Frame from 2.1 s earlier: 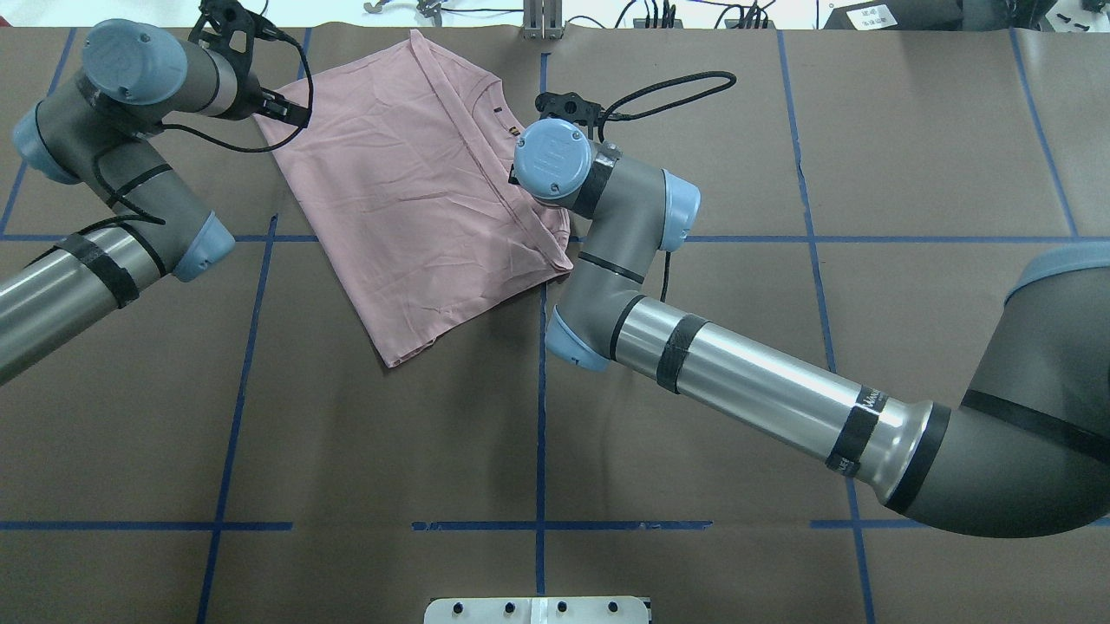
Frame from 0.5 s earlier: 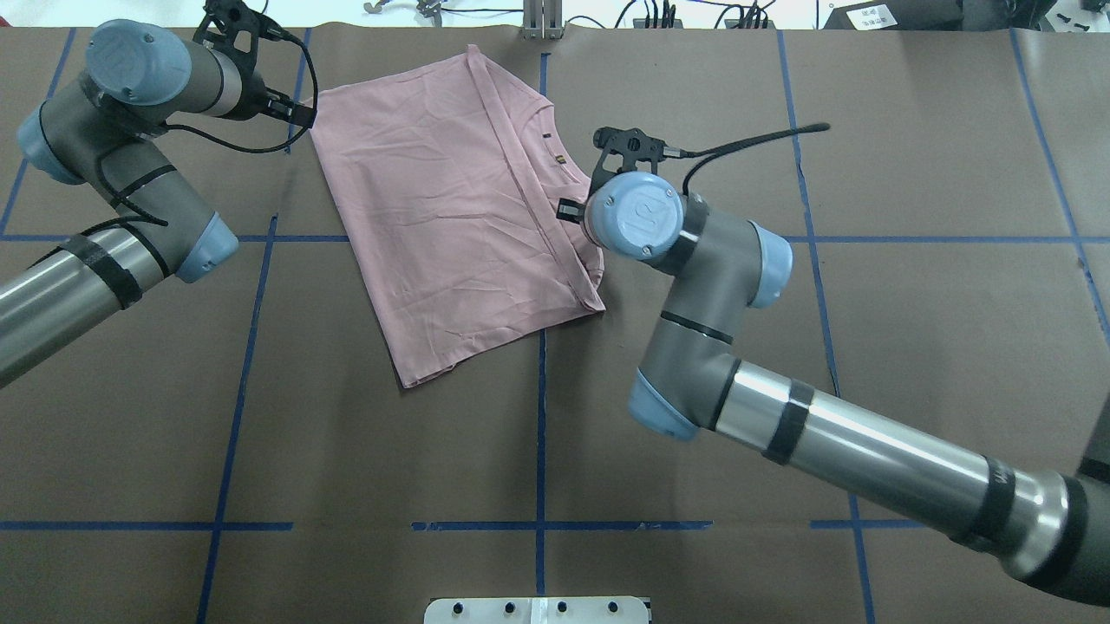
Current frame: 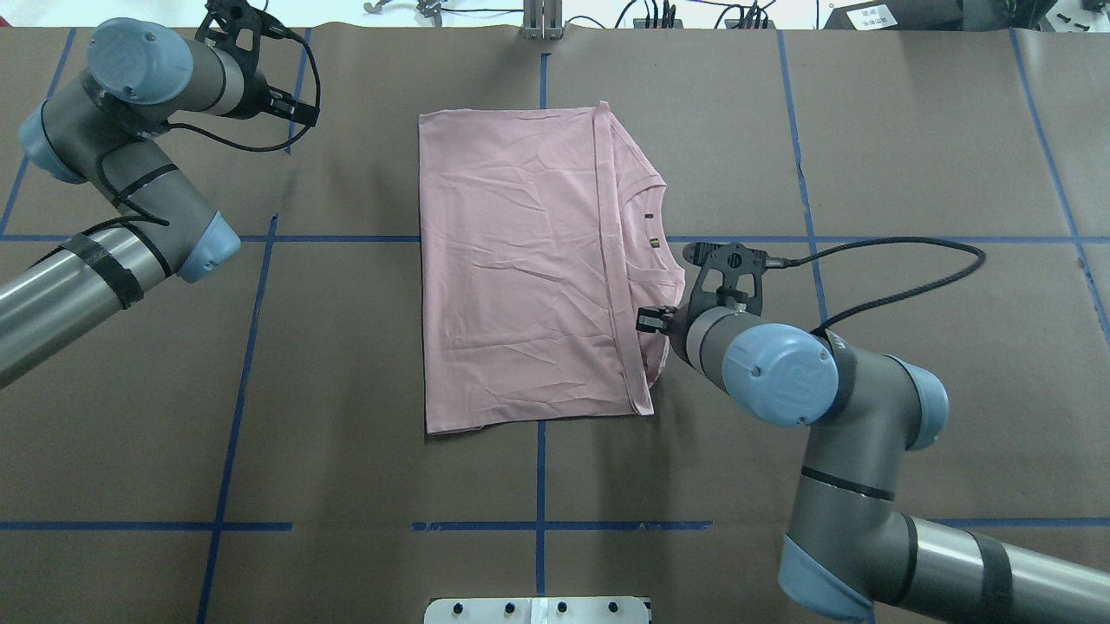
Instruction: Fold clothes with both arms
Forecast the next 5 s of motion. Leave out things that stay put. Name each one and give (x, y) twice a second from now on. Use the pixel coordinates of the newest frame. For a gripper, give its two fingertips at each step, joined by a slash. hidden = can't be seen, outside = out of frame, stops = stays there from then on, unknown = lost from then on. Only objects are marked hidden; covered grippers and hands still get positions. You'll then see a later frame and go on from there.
robot's left gripper: (257, 89)/(312, 113) (261, 88)/(316, 112) (314, 130)/(368, 142) (365, 279)/(424, 279) (405, 416)/(450, 407) (417, 446)/(448, 436) (424, 443)/(454, 433) (427, 441)/(456, 432) (431, 440)/(457, 432) (444, 433)/(445, 433) (445, 428)/(446, 428)
robot's right gripper: (666, 313)/(667, 313) (671, 345)/(692, 346) (658, 346)/(721, 346) (668, 345)/(735, 347) (669, 340)/(736, 344) (669, 340)/(736, 344) (669, 340)/(736, 344) (670, 340)/(737, 344) (670, 340)/(737, 344) (669, 340)/(736, 345) (646, 349)/(704, 365)

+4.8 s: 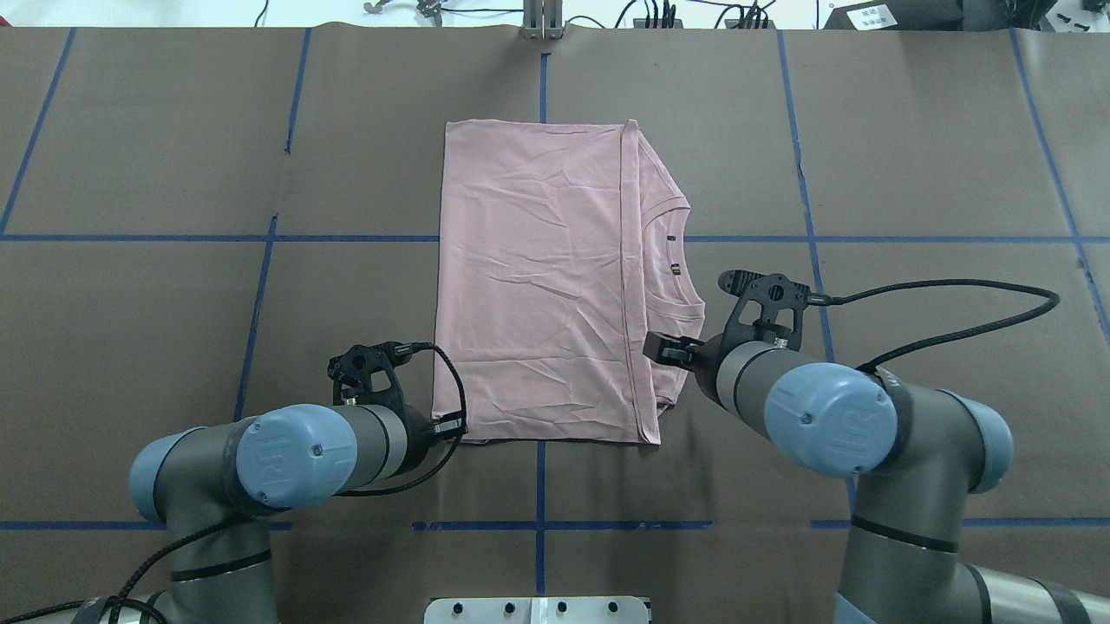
robot's right gripper: (658, 341)/(721, 354) (634, 366)/(681, 379) (637, 385)/(674, 395) (640, 390)/(669, 397) (641, 389)/(669, 395) (641, 391)/(669, 397) (643, 392)/(670, 398) (650, 393)/(663, 396) (655, 393)/(655, 393) (649, 386)/(649, 386) (646, 383)/(660, 385)

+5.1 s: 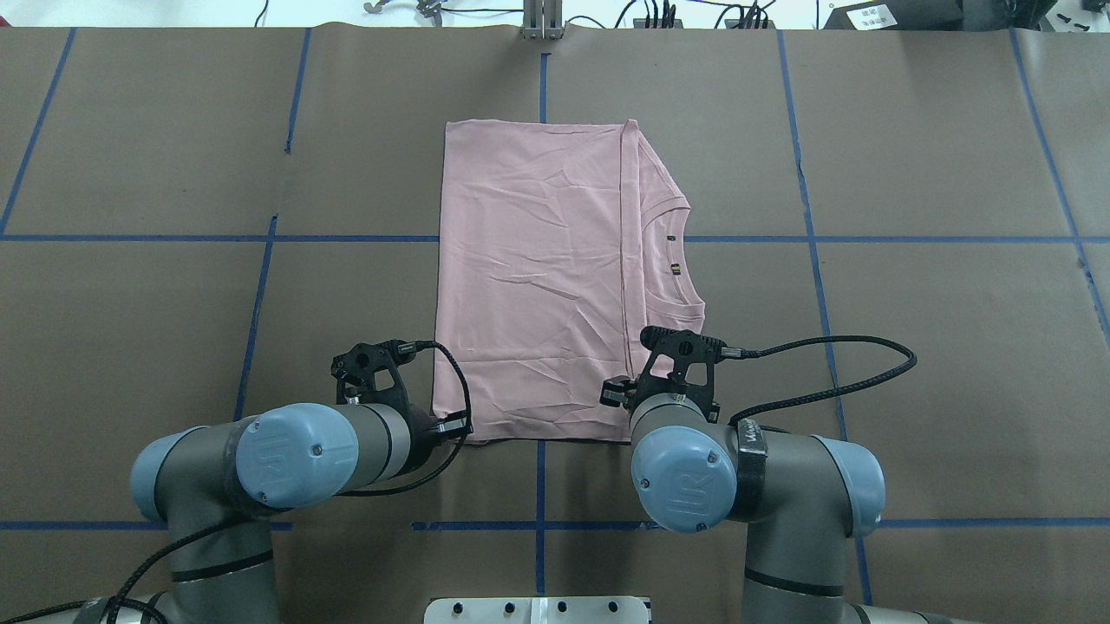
pink shirt: (557, 283) (557, 283) (557, 283) (558, 283) (560, 284) (563, 307) (568, 333) (572, 346) (578, 343) (580, 337) (583, 333)
robot's left gripper: (450, 428)/(450, 428) (449, 428)/(450, 428) (449, 428)/(450, 428) (450, 428)/(451, 428) (450, 428)/(451, 428) (454, 431)/(454, 430) (415, 460)/(416, 460) (440, 417)/(441, 417) (461, 327)/(462, 327) (468, 290)/(469, 290) (466, 286)/(467, 286)
robot's right gripper: (642, 382)/(664, 386) (627, 388)/(681, 398) (632, 390)/(678, 399) (638, 391)/(670, 397) (652, 393)/(655, 394) (651, 385)/(655, 385) (690, 417)/(696, 418) (670, 396)/(675, 397) (658, 326)/(662, 327) (650, 284)/(654, 285) (635, 274)/(659, 279)

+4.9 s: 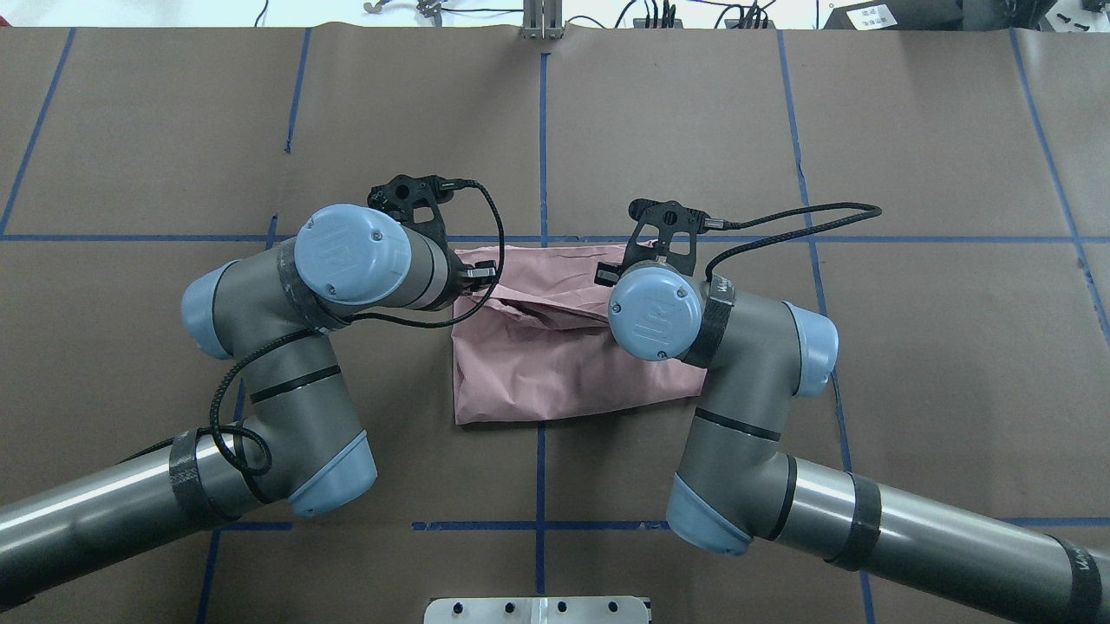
robot's left gripper: (466, 286)/(467, 286) (424, 251)/(462, 251) (357, 213)/(419, 223) (353, 214)/(414, 223) (352, 215)/(414, 224) (355, 217)/(416, 224) (356, 218)/(418, 225) (357, 219)/(418, 226) (358, 218)/(419, 225) (357, 217)/(418, 224) (248, 154)/(308, 177)
robot's right gripper: (641, 275)/(656, 278) (601, 272)/(663, 281) (574, 305)/(642, 305) (580, 334)/(644, 323) (595, 298)/(656, 286) (596, 208)/(657, 196) (574, 223)/(640, 214) (594, 312)/(661, 305) (610, 331)/(674, 323) (614, 284)/(681, 275) (730, 170)/(801, 157)

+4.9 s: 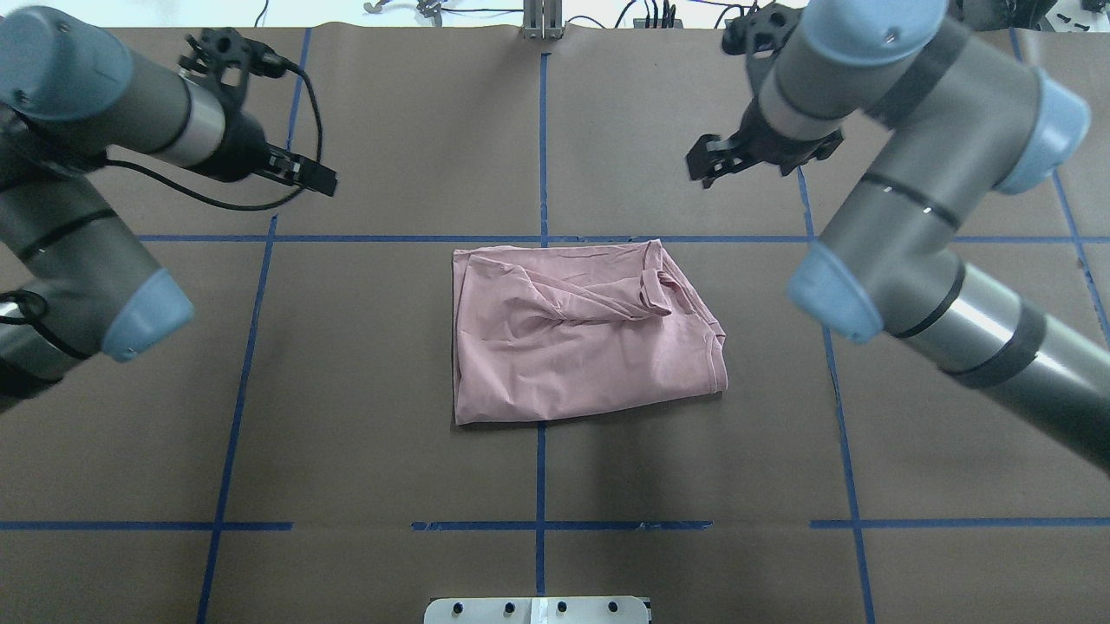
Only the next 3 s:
robot's left gripper: (270, 167)/(331, 186) (10, 54)/(78, 99) outside outside outside stops
robot's right gripper: (707, 183)/(778, 171) (949, 125)/(1019, 102) outside outside outside outside outside

